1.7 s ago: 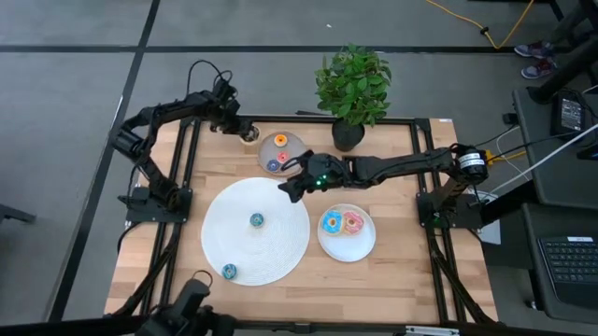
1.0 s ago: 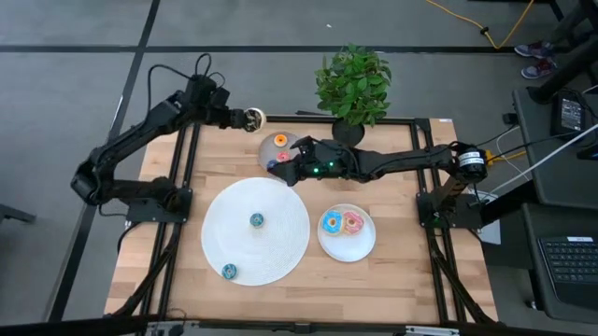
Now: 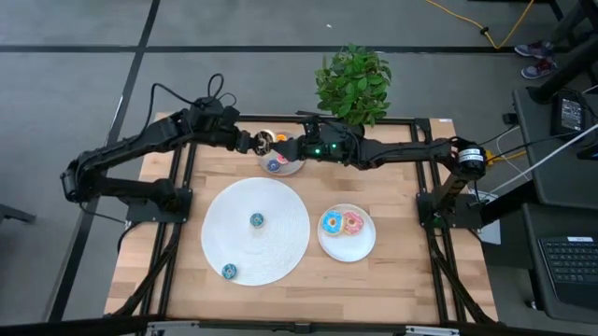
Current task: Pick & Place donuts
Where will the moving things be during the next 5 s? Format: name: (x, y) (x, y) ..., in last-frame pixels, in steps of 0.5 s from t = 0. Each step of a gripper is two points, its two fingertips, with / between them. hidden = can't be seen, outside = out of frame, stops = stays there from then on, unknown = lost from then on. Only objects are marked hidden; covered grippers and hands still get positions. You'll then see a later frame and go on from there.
chocolate sprinkled donut: (264, 142) (266, 144) (267, 145) (267, 153) (267, 173) (269, 196) (289, 226) (311, 238) (327, 240) (343, 242) (356, 244)
robot's right gripper: (270, 144)/(278, 143) (270, 145)/(276, 145) (271, 145)/(274, 144) (270, 147)/(273, 147) (268, 159)/(271, 159) (271, 195)/(275, 193) (292, 228)/(296, 224) (313, 237)/(317, 233) (343, 239)/(346, 237) (353, 245)/(357, 243) (357, 243)/(361, 242)

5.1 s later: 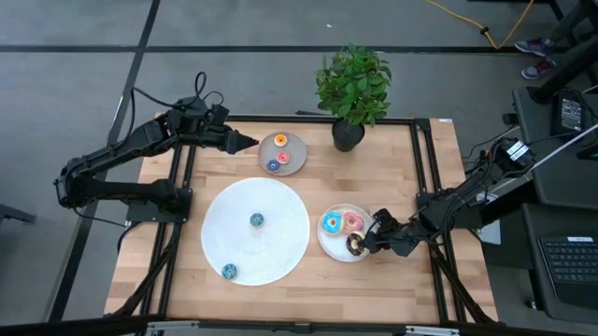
robot's left gripper: (253, 140)/(258, 142) (253, 139)/(258, 142) (253, 140)/(258, 142) (253, 140)/(258, 142) (250, 150)/(255, 155) (257, 172)/(260, 182) (254, 193)/(256, 204) (256, 213)/(256, 226) (258, 210)/(258, 226) stops
robot's right gripper: (358, 243)/(362, 242) (359, 243)/(367, 241) (360, 238)/(370, 235) (359, 236)/(370, 231) (360, 214)/(372, 210) (354, 200)/(366, 198) stops

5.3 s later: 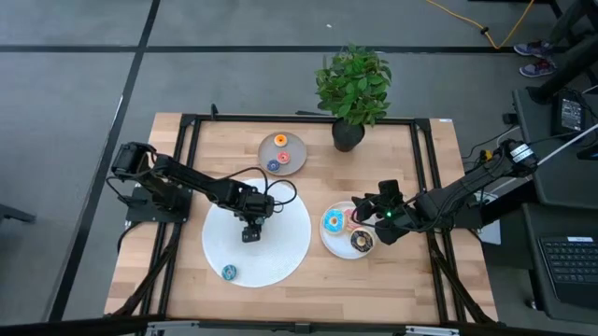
small teal donut: (257, 220) (257, 220) hidden hidden hidden hidden hidden (267, 149) stops
robot's left gripper: (259, 214)/(260, 229) (259, 214)/(260, 227) (261, 208)/(263, 220) (271, 174)/(275, 184) (262, 145)/(269, 152) (264, 148)/(271, 154) (264, 143)/(273, 152) (262, 146)/(269, 155) (259, 166)/(263, 179) (251, 196)/(252, 211) (236, 228)/(236, 245)

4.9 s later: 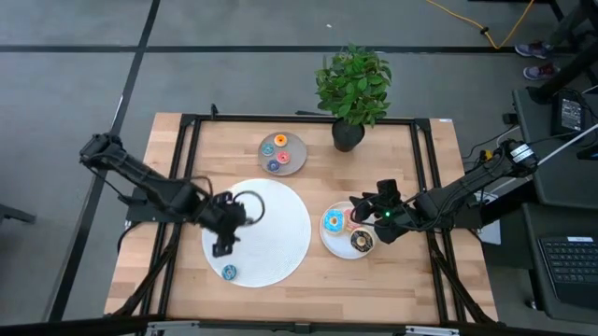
robot's left gripper: (240, 221)/(240, 238) (227, 251)/(225, 269) (224, 260)/(224, 278) (231, 266)/(230, 283) (233, 263)/(233, 280) (235, 260)/(236, 276) (238, 257)/(240, 271) (241, 254)/(244, 267) (255, 225)/(260, 236) (262, 192)/(268, 201) (274, 157)/(280, 166)
robot's right gripper: (350, 197)/(363, 194) (348, 201)/(360, 197) (347, 204)/(359, 199) stops

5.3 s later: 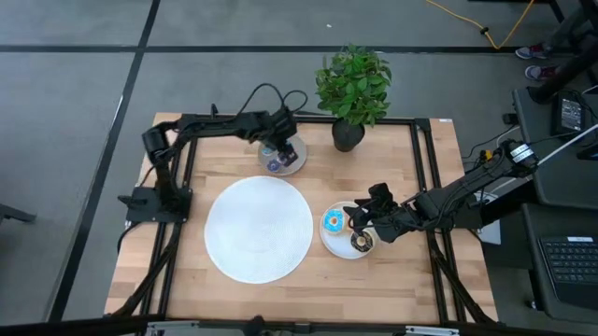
robot's left gripper: (284, 144)/(290, 153) (290, 142)/(296, 149) (290, 143)/(298, 153) (287, 151)/(294, 162) (315, 174)/(318, 189) (304, 171)/(304, 188) (252, 167)/(250, 183) (231, 168)/(229, 185) (225, 179)/(218, 198) (224, 184)/(216, 202) (227, 185)/(220, 203)
robot's right gripper: (344, 208)/(355, 202) (344, 206)/(355, 200) (344, 206)/(355, 200) (344, 206)/(355, 199) (345, 210)/(356, 203) (336, 204)/(346, 193) (339, 188)/(348, 176) (354, 180)/(362, 167) (366, 184)/(368, 171) (375, 189)/(375, 176) (377, 192)/(377, 179)

